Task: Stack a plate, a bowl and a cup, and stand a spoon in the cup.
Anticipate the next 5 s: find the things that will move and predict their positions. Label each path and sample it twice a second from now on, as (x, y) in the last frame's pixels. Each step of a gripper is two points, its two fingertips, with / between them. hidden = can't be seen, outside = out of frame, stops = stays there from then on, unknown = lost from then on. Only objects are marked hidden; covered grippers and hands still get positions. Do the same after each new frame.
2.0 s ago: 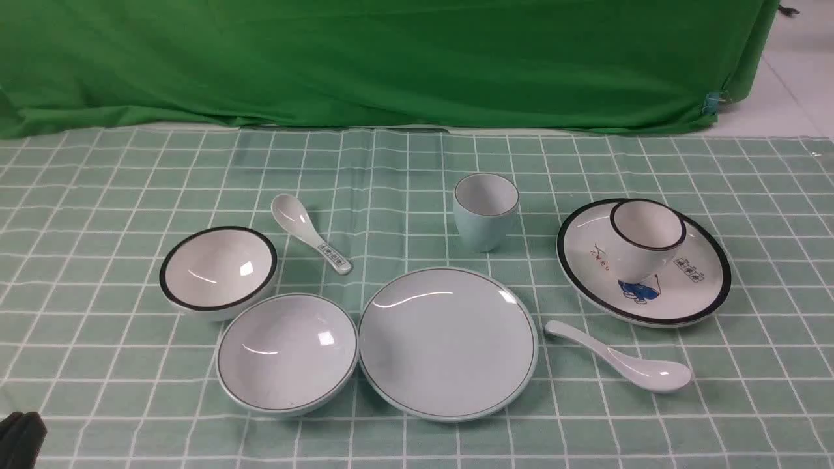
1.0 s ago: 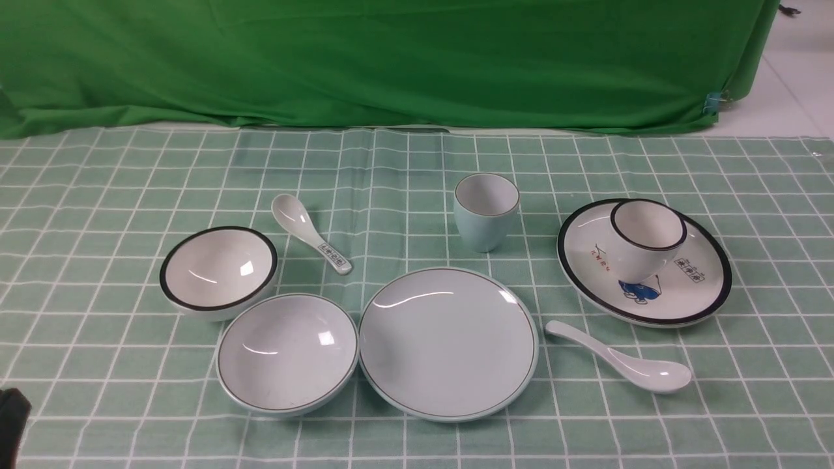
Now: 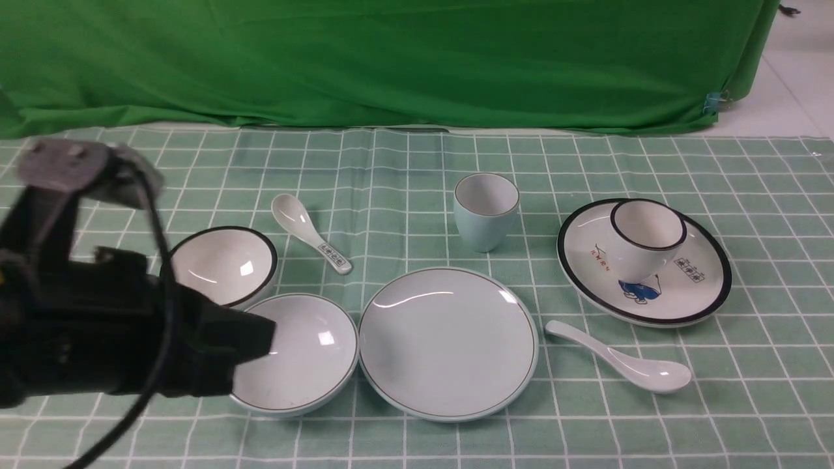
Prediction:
pale blue bowl: (287, 353) (287, 353) (287, 353) (287, 353) (297, 339) (345, 271) (446, 324) (456, 324) stops
robot's left gripper: (256, 333)/(258, 334) (311, 369)/(313, 370) (310, 396)/(311, 397) (292, 399)/(307, 425) (304, 402)/(311, 417) (382, 316)/(384, 319) (465, 375)/(466, 379) (468, 368)/(470, 379) (478, 323)/(499, 368) (310, 257)/(311, 258) (158, 330)/(159, 331)
robot's right gripper: outside outside outside (752, 441)/(770, 417) (750, 444)/(768, 417) (750, 443)/(768, 417) (750, 443)/(768, 416) (749, 444)/(768, 415) (733, 433)/(764, 395) (569, 272)/(596, 243) (470, 209)/(498, 180)

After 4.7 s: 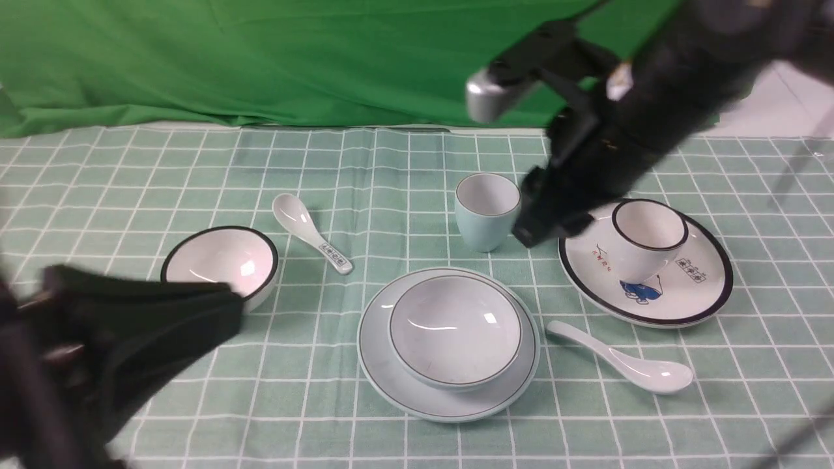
pale blue cup: (486, 211) (492, 200) (498, 189) (501, 196) (488, 278) (478, 326) (471, 325) (464, 323) stops
plain pale spoon: (623, 360) (623, 360) (623, 360) (623, 360) (623, 360) (623, 360) (623, 360) (623, 360) (623, 360) (593, 334) (519, 269)
robot's left gripper: (232, 309)/(233, 310) (157, 329)/(158, 331) (160, 342)/(161, 343) (159, 344)/(160, 346) (159, 345)/(160, 346) (159, 345)/(160, 346) (159, 344)/(160, 346) (157, 333)/(158, 334) (157, 332)/(158, 333) (158, 336)/(159, 337) (158, 340)/(160, 341)
robot's right gripper: (520, 235)/(543, 210) (457, 217)/(483, 191) (477, 232)/(481, 227) (477, 205)/(481, 200) (457, 327)/(461, 321) (442, 338)/(455, 320) (468, 235)/(488, 208) (583, 357)/(601, 333) (567, 353)/(585, 324) (579, 361)/(586, 351) (513, 243)/(528, 233)

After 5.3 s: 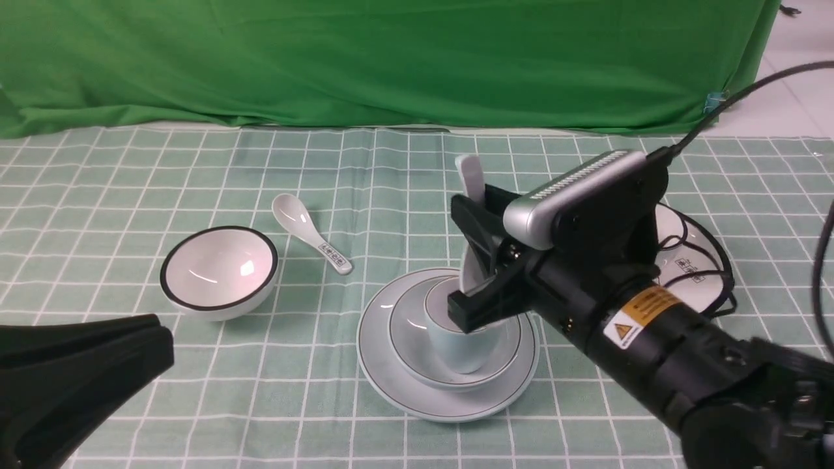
plain pale spoon: (474, 231) (467, 248) (459, 265) (453, 279) stops
robot's left gripper: (158, 340)/(160, 341) (159, 340)/(160, 342) (159, 340)/(160, 342) (160, 346)/(161, 348) (206, 357)/(207, 358) (222, 424)/(223, 425) (222, 427)/(223, 428) (222, 427)/(223, 428) (222, 428)/(223, 429) (222, 428)/(224, 430) (68, 380)/(71, 381)
robot's right gripper: (459, 203)/(478, 193) (465, 210)/(481, 204) (447, 255)/(468, 245) (431, 229)/(459, 212) (615, 340)/(637, 322) (663, 356)/(686, 338) outside outside outside stops

